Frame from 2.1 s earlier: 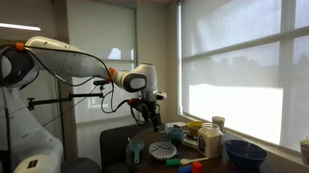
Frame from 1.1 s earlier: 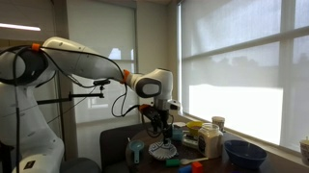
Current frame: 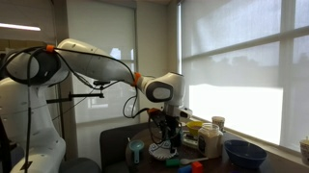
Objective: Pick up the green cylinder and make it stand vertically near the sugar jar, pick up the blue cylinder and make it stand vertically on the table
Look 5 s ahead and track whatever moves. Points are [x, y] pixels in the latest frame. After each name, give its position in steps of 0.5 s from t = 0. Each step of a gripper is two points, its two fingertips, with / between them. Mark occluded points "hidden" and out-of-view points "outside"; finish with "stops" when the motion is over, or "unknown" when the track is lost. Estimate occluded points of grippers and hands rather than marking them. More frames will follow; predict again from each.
gripper: [172, 152]/[164, 142] [172, 160]/[165, 147] [176, 163]/[170, 150] [179, 166]/[174, 152] [181, 167]/[177, 153] [180, 166]/[176, 153] [178, 167]/[175, 157] [178, 167]/[175, 158] [178, 168]/[176, 159] [178, 167]/[176, 162] [179, 164]/[177, 159]

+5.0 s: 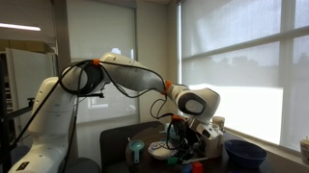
green cylinder: [174, 160] [171, 150] [164, 151] [164, 153] [170, 159] [176, 164] [180, 164] [181, 164] [182, 164] [184, 162] [186, 155]
gripper: [179, 164]/[177, 159] [177, 151]/[175, 147] [169, 153]/[167, 148] [169, 154]/[167, 149] [177, 159]/[174, 155] [183, 164]/[180, 159] [184, 161]/[182, 157] [187, 160]/[184, 157] [187, 160]/[184, 157] [188, 158]/[186, 155] [189, 150]/[186, 147]

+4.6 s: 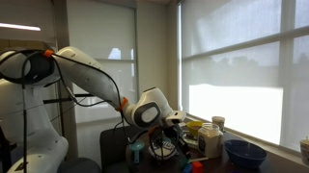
green cylinder: [184, 161] [187, 154] [189, 151] [192, 150] [194, 150] [195, 151] [196, 151] [197, 152] stops
gripper: [189, 157]/[186, 154] [190, 148]/[187, 145] [191, 146]/[187, 143] [196, 144]/[192, 142] [195, 145]/[192, 142] [196, 146]/[193, 144] [198, 146]/[194, 144] [199, 148]/[195, 145] [200, 149]/[196, 147] [199, 147]/[195, 145] [200, 146]/[196, 144]

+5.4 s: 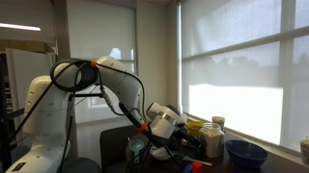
gripper: [201, 147]/[195, 144] [203, 150]/[194, 143] [206, 146]/[197, 139] [205, 145]/[194, 139] [200, 157]/[187, 151] [198, 155]/[185, 150] [195, 155]/[182, 151] [196, 152]/[183, 148] [196, 150]/[184, 146] [191, 149]/[180, 144] [187, 134]/[177, 129]

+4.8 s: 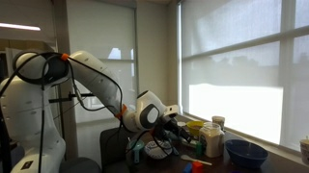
gripper: [189, 141]/[179, 137] [186, 128]/[176, 124] [186, 131]/[176, 128] [184, 137]/[171, 133] [185, 146]/[168, 142] [186, 154]/[168, 151] [190, 160]/[171, 158] [191, 163]/[172, 160] [191, 166]/[173, 163] [191, 167]/[172, 164] [189, 167]/[173, 165]

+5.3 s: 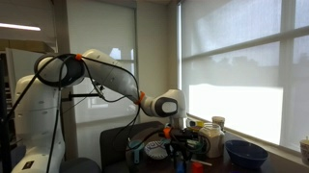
blue cylinder: [180, 167] [180, 167] [178, 161] [175, 156] [170, 158] [166, 161] hidden hidden hidden hidden hidden
gripper: [185, 168]/[176, 166] [185, 168]/[178, 166] [185, 159]/[179, 157] [180, 154]/[174, 151] [176, 155]/[169, 152] [172, 156]/[166, 153] [173, 158]/[166, 156] [175, 156]/[169, 153] [173, 155]/[167, 153] [173, 156]/[167, 153] [171, 154]/[165, 152]

